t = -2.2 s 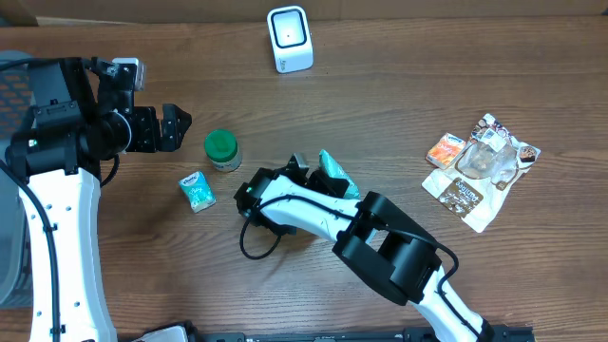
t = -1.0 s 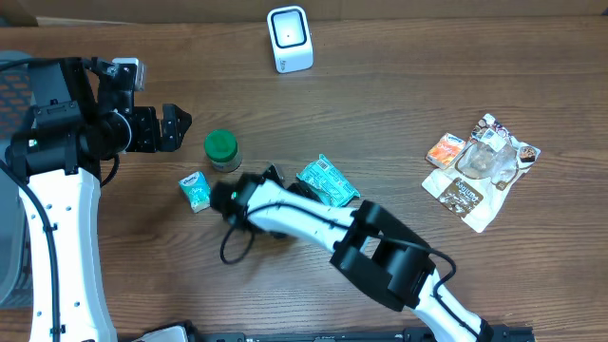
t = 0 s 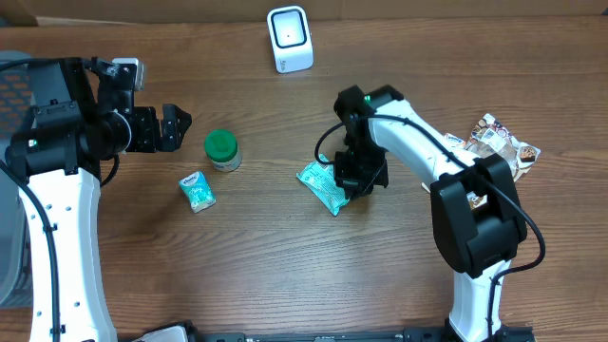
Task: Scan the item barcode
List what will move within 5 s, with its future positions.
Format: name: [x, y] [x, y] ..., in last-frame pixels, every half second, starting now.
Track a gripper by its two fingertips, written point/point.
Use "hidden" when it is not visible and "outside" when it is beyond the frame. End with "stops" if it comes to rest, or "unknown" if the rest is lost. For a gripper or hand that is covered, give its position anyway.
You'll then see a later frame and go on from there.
teal wipes packet: [328, 184] [314, 174] [293, 161] [283, 155] [278, 153] [283, 155] [303, 169] [302, 172] [294, 177] [312, 141] [332, 113]
robot's right gripper: [349, 197]/[352, 198] [346, 201]/[348, 201] [317, 167]/[337, 167] [300, 162]/[320, 173] [286, 155]/[303, 163] [292, 159]/[296, 160] [318, 169]/[338, 169] [312, 168]/[323, 167] [305, 174]/[307, 174] [316, 147]/[317, 147] [354, 108]/[356, 108]

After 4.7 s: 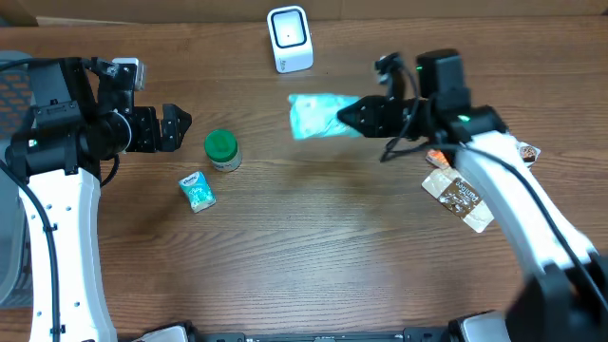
teal wipes packet: [327, 116] [336, 111] [339, 47] [318, 8] [300, 17] [301, 19] [299, 20] [257, 49] [278, 98] [367, 135] [432, 148]
robot's right gripper: [339, 118]/[341, 118] [358, 109]/[359, 109] [356, 48]/[359, 48] outside [300, 22]/[301, 21] [311, 21]/[311, 20] [308, 23]/[308, 22] [269, 54]/[270, 53] [278, 94]/[280, 93] [398, 139]/[399, 139] [468, 155]/[471, 158]

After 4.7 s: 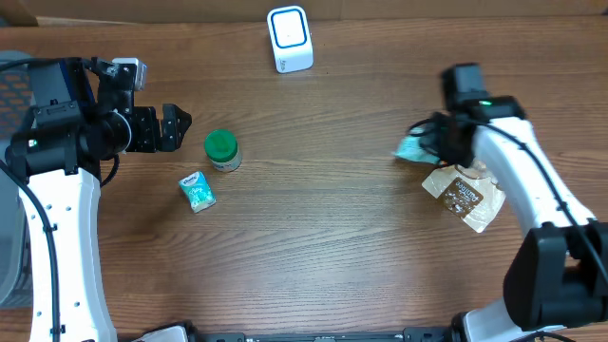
teal wipes packet: [422, 146] [438, 150] [455, 153] hidden [455, 153] stops
robot's right gripper: [439, 149]/[440, 150] [464, 150]/[482, 168] [461, 134]/[484, 152] [322, 118]/[356, 117] [240, 162]/[273, 149] [215, 184]/[235, 180] [198, 197]/[215, 194] [206, 193]/[206, 193] [220, 194]/[220, 194] [215, 195]/[225, 192] [214, 178]/[238, 164]

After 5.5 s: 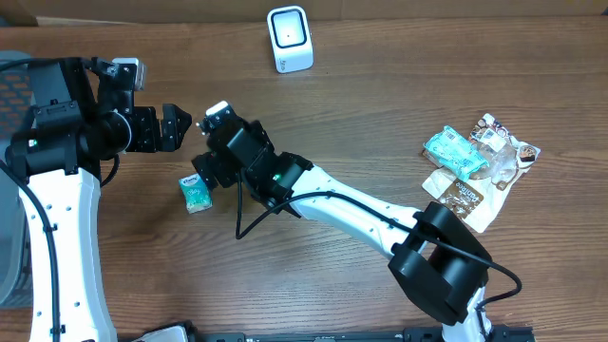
small jar with green lid: hidden hidden hidden hidden [293, 121] [336, 104] [322, 67] [307, 30] [301, 16] [287, 23] [283, 29]
robot's right gripper: [203, 158]/[241, 132] [203, 162]/[240, 137] [216, 158]/[241, 142] [226, 160]/[248, 146] [288, 104]/[311, 104] [333, 88]/[344, 97] [333, 85]/[340, 94] [296, 49]/[325, 47] [289, 19]/[313, 4] [277, 40]/[290, 21] [275, 44]/[284, 23]

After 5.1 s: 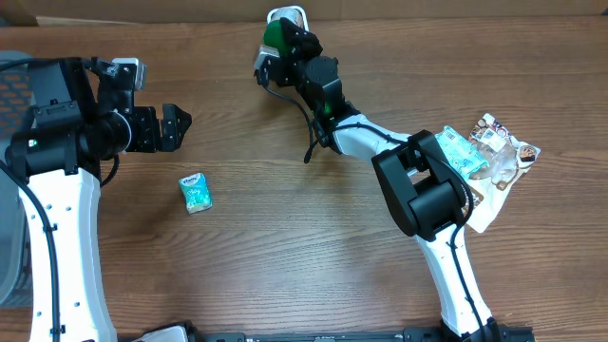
small jar with green lid: [283, 30] [290, 62] [297, 94] [346, 127] [410, 117] [444, 103] [464, 107] stops
robot's right gripper: [275, 43]/[285, 23] [274, 39]/[286, 18] [275, 41]/[300, 19] [332, 142]/[358, 131] [406, 81]/[433, 85] [457, 88]/[483, 97] [439, 73]/[484, 86] [327, 83]/[369, 80] [216, 169]/[249, 161] [193, 197]/[225, 188] [207, 187]/[211, 186]

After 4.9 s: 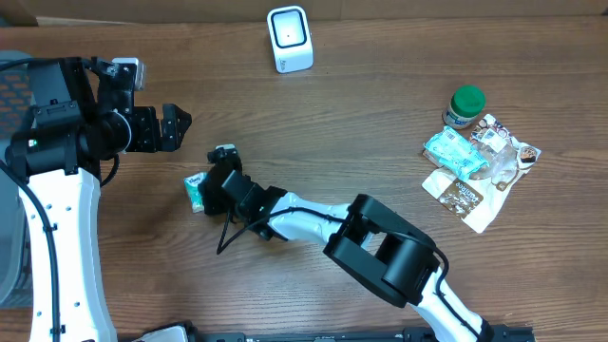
small teal Kleenex tissue pack: [199, 192] hidden hidden [282, 171] hidden hidden hidden [282, 158] [287, 155] stops
robot's right gripper: [204, 187]/[214, 184] [232, 184]/[233, 183] [285, 167]/[305, 156] [257, 168]/[260, 168] [311, 175]/[312, 175] [297, 177]/[297, 177] [274, 184]/[274, 184] [289, 184]/[289, 184] [306, 128]/[307, 128] [298, 139]/[320, 146] [285, 162]/[300, 168]

